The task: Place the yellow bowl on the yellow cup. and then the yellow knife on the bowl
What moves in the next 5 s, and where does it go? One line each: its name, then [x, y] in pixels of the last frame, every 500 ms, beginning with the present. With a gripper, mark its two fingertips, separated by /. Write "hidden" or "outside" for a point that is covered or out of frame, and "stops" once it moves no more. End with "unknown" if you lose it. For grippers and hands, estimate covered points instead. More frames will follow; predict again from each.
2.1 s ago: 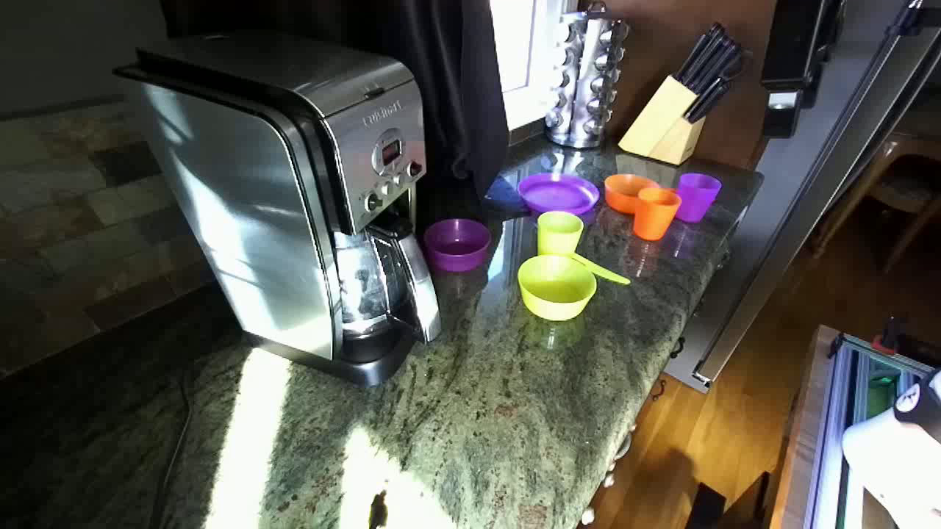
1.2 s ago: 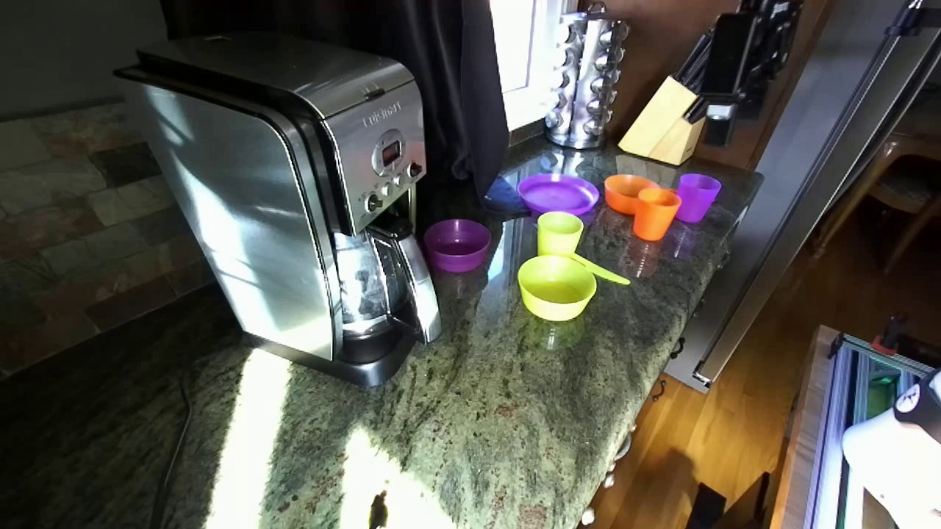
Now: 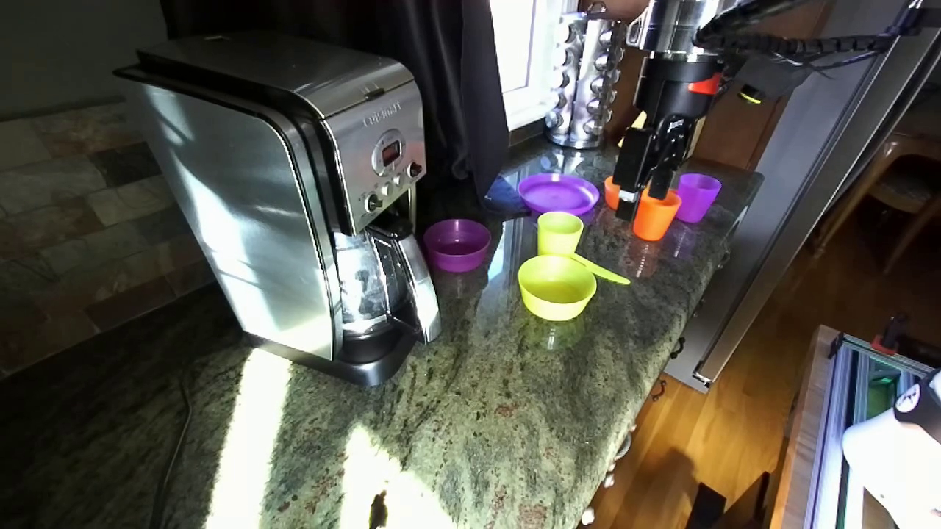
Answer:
yellow bowl: [557, 287] [557, 287] [557, 287] [557, 287] [557, 287] [557, 287] [554, 288] [559, 295] [553, 280] [555, 248] [568, 211]
gripper: [655, 197]/[627, 218] [643, 213]/[616, 238] [616, 237]/[590, 263] [607, 258]/[580, 284] [602, 265]/[573, 290] [600, 270]/[571, 291] [592, 280]/[578, 290] [582, 281]/[580, 282] [576, 265]/[575, 266] [576, 231]/[575, 231] [594, 195]/[593, 195]

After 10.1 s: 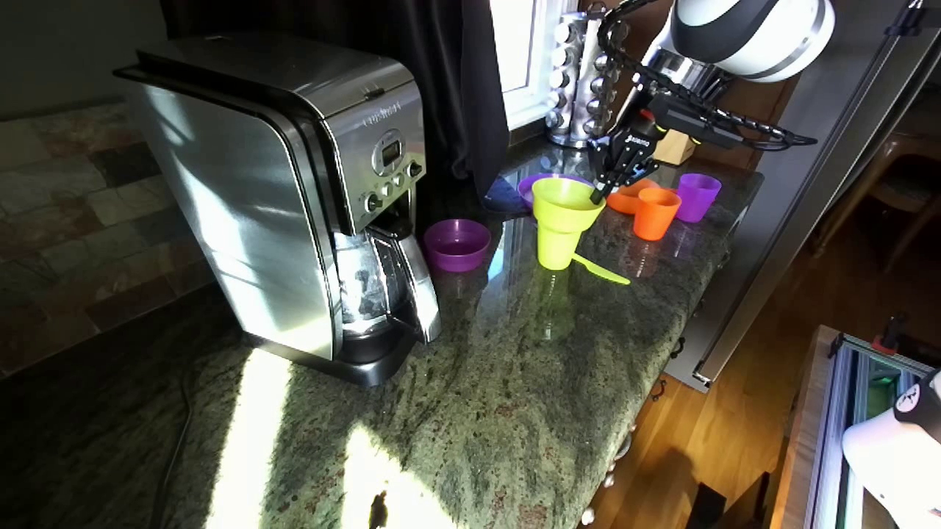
gripper: [597, 203]/[595, 203] [595, 206]/[593, 206] [589, 209]/[585, 208] [593, 212]/[571, 208] [579, 213]/[577, 213] [578, 212]/[577, 212] [582, 208]/[580, 208] [591, 204]/[590, 204] stops

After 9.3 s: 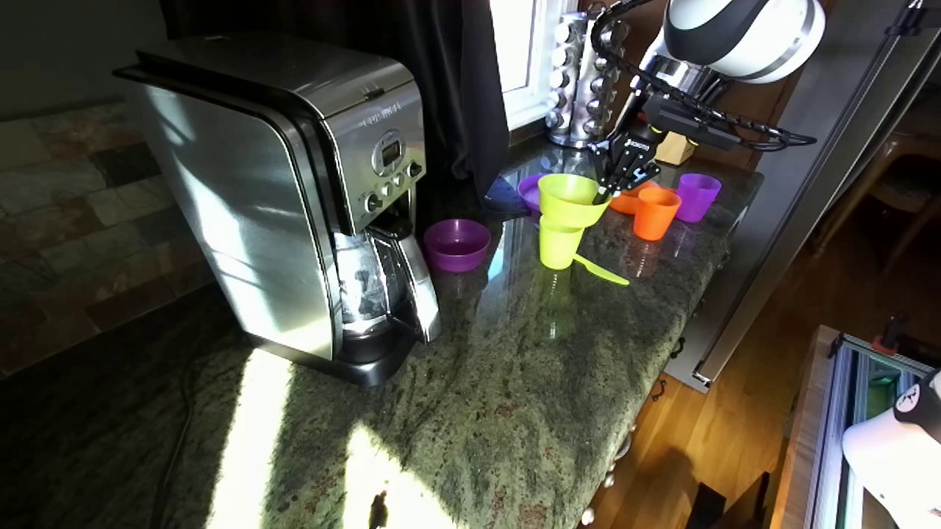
gripper: [599, 208]/[598, 207] [599, 210]/[596, 210] [611, 213]/[583, 208] [624, 201]/[581, 192] [681, 193]/[641, 194] [693, 198]/[665, 208] [673, 208]/[650, 224] [662, 216]/[640, 233] [632, 234]/[612, 254] [617, 255]/[600, 275] [608, 267]/[601, 276]

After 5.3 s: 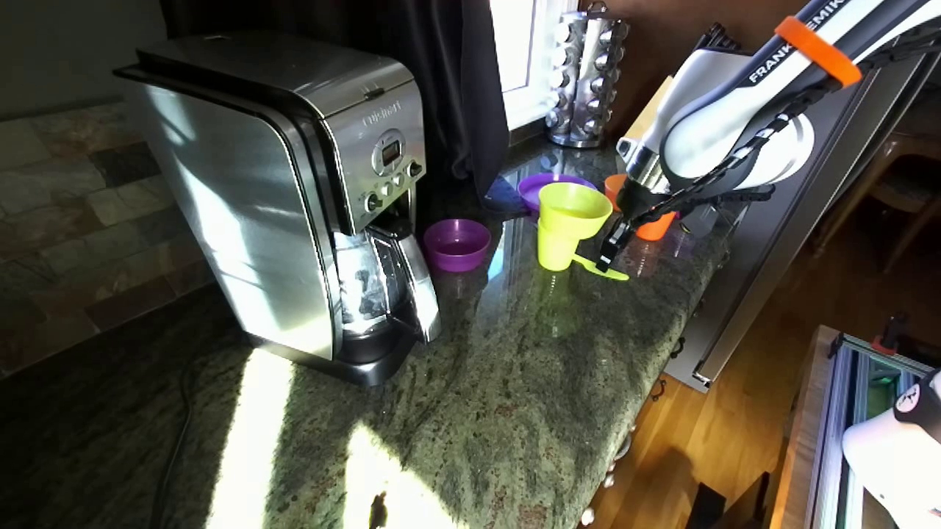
yellow plastic knife: [587, 263] [591, 262] [609, 267] [624, 273] [628, 275] [628, 275] [628, 275] [629, 274] [637, 271] [662, 256] [688, 217]
gripper: [603, 266]/[600, 270] [604, 266]/[604, 267] [628, 270]/[628, 270] [650, 279]/[649, 280] [649, 261]/[636, 275] [639, 248]/[617, 270] [628, 259]/[613, 275] [621, 267]/[617, 271] [623, 267]/[619, 271] [652, 250]/[648, 254] [680, 212]/[676, 216]

